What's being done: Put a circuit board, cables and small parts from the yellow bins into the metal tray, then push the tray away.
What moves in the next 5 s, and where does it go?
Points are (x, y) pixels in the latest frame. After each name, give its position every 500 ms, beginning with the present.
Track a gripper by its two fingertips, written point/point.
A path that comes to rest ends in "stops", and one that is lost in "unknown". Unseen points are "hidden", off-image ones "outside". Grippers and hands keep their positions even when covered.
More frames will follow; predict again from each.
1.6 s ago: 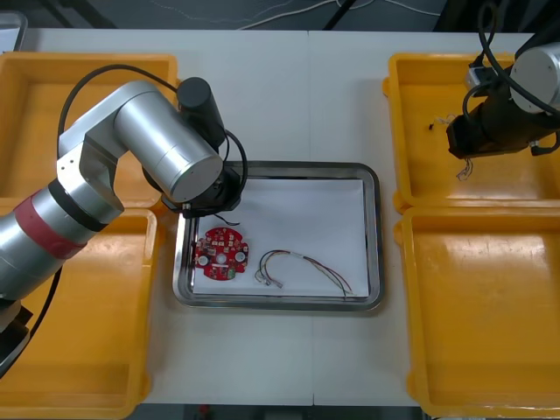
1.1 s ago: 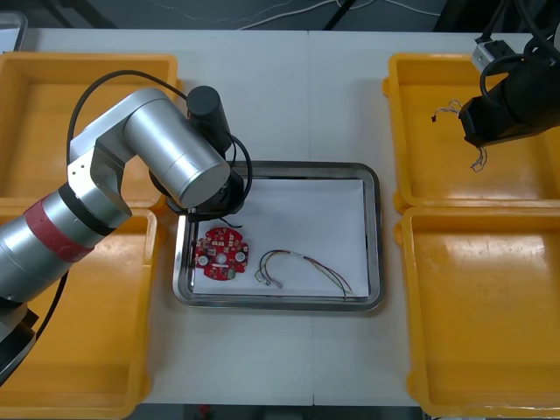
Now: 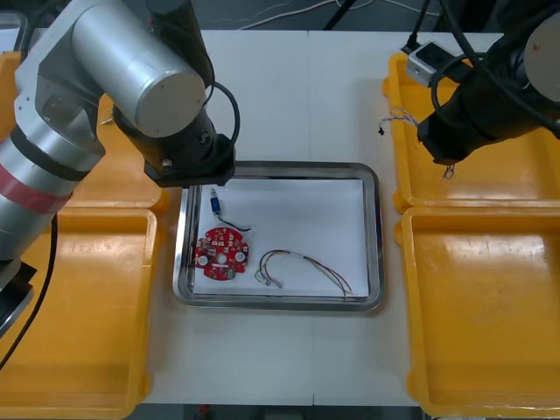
thin twisted blue-white cable: (423, 136) (369, 165) (318, 198) (316, 208) (313, 212) stops
robot's left gripper: (223, 184)/(192, 187) (169, 144)/(136, 150) (111, 128)/(77, 135) (86, 117)/(54, 125) (80, 111)/(50, 119) (77, 115)/(48, 108) (70, 109)/(44, 93) (96, 122)/(75, 109) (109, 112)/(89, 96) (112, 114)/(92, 99) (121, 120)/(103, 104)
robot's right gripper: (432, 143)/(433, 143) (376, 165)/(377, 164) (333, 198)/(333, 198) (328, 212)/(328, 211) (319, 226)/(325, 205) (327, 230)/(333, 204) (349, 193)/(366, 170) (404, 168)/(430, 154) (475, 175)/(508, 174) (524, 193)/(558, 197) (533, 214)/outside

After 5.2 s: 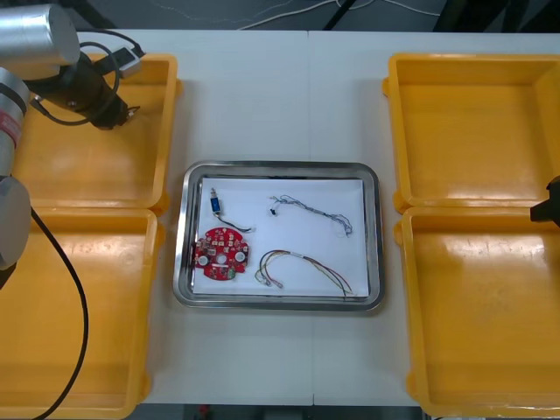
small yellow solenoid with wire: (122, 115) (120, 113) (122, 113) (125, 115) (107, 99) (95, 94) (107, 105) (134, 126) (161, 147) (196, 169) (218, 169)
robot's left gripper: (124, 120)/(106, 103) (121, 123)/(108, 111) (117, 120)/(113, 116) (125, 128)/(121, 124) (96, 106)/(92, 102) (81, 105)/(77, 101) (102, 102)/(96, 99) (135, 121)/(128, 120) (165, 148)/(158, 148) (200, 174)/(193, 174) (228, 171)/(221, 172)

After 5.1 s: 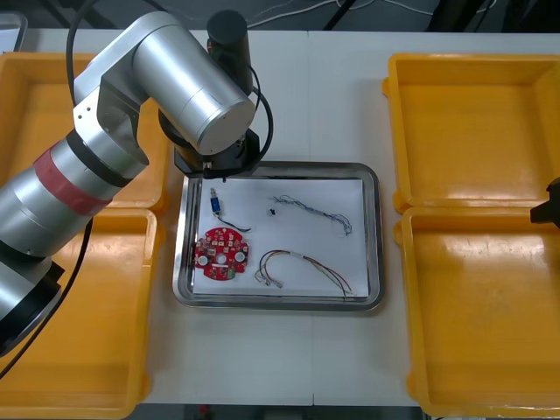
small yellow solenoid with wire: (221, 168) hidden hidden hidden hidden hidden hidden (242, 200) stops
robot's left gripper: (230, 171)/(223, 171) (229, 186)/(223, 186) (235, 192)/(228, 192) (246, 205)/(239, 205) (249, 207)/(243, 207) (253, 207)/(229, 207) (253, 211)/(227, 212) (203, 190)/(172, 192) (146, 169)/(111, 174) (83, 174)/(48, 175) (41, 171)/(5, 177)
robot's right gripper: (533, 219)/outside (533, 219)/outside (533, 219)/outside (533, 219)/outside (533, 219)/outside (533, 219)/outside (533, 219)/outside (524, 223)/(557, 227) (473, 223)/(504, 220) (416, 234)/(444, 221) (370, 260)/(392, 238)

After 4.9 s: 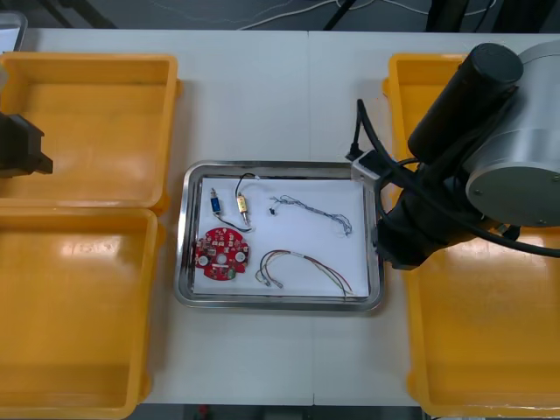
metal tray: (278, 235) (278, 235) (278, 235) (278, 235) (278, 235) (278, 235) (279, 233) (279, 231) (279, 213) (280, 185) (281, 155)
thin twisted blue-white cable: (312, 212) (312, 212) (312, 212) (312, 212) (312, 212) (312, 212) (313, 210) (313, 208) (312, 191) (312, 166) (311, 138)
small yellow solenoid with wire: (242, 200) (242, 200) (242, 200) (242, 200) (242, 200) (242, 200) (243, 198) (244, 196) (244, 180) (245, 153) (246, 126)
small blue solenoid with wire: (219, 209) (219, 209) (219, 209) (219, 209) (219, 209) (219, 209) (220, 206) (220, 204) (220, 188) (222, 162) (223, 135)
red circuit board: (221, 254) (221, 254) (221, 254) (221, 254) (221, 254) (221, 254) (222, 251) (222, 248) (221, 230) (225, 203) (228, 174)
multicoloured wire harness: (303, 270) (303, 270) (303, 270) (303, 270) (303, 270) (303, 270) (303, 267) (303, 265) (302, 247) (304, 219) (304, 189)
robot's left gripper: (49, 169)/(13, 174) (29, 189)/outside (28, 192)/outside (19, 186)/outside (19, 181)/outside (27, 179)/outside (29, 182)/outside stops
robot's right gripper: (381, 255)/(404, 234) (336, 279)/(353, 251) (299, 299)/(308, 267) (279, 316)/(284, 284) (277, 317)/(279, 286) (276, 325)/(278, 294) (280, 320)/(281, 293) (280, 305)/(280, 296) (279, 284)/(279, 276) (282, 253)/(282, 245) (281, 219)/(281, 212)

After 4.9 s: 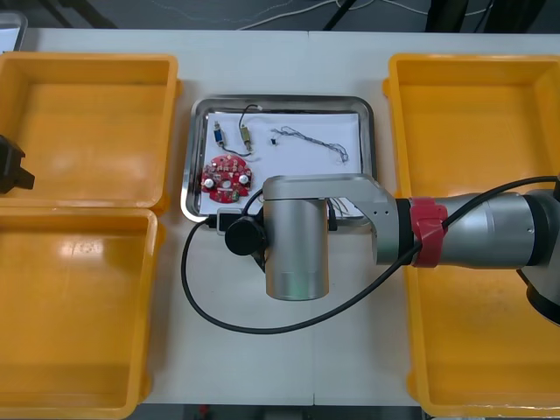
metal tray: (280, 160) (284, 135) (287, 111) (288, 96) stops
thin twisted blue-white cable: (311, 143) (312, 118) (313, 95) (314, 81) (314, 78) (314, 78) hidden (314, 78) stops
small yellow solenoid with wire: (246, 130) (249, 109) (251, 88) (252, 74) stops
small blue solenoid with wire: (222, 139) (227, 117) (231, 97) (232, 83) stops
red circuit board: (227, 178) (231, 155) (235, 132) (237, 116) stops
multicoloured wire harness: (304, 194) (307, 168) (309, 143) (309, 127) (309, 123) (309, 123) hidden (309, 123) stops
robot's right gripper: (281, 225)/(281, 219) (289, 196)/(289, 189) (289, 169)/(289, 163) (290, 150)/(290, 144) (291, 157)/(291, 134) (300, 161)/(301, 135) (323, 158)/(334, 130) (381, 164)/(406, 143) (450, 193)/(483, 183) (505, 231)/(542, 233) (529, 260)/outside

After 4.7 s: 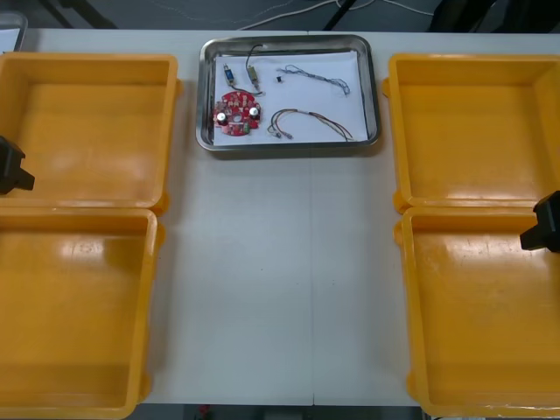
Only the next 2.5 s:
robot's right gripper: (521, 245)/(558, 249) (531, 264)/outside (524, 253)/outside stops

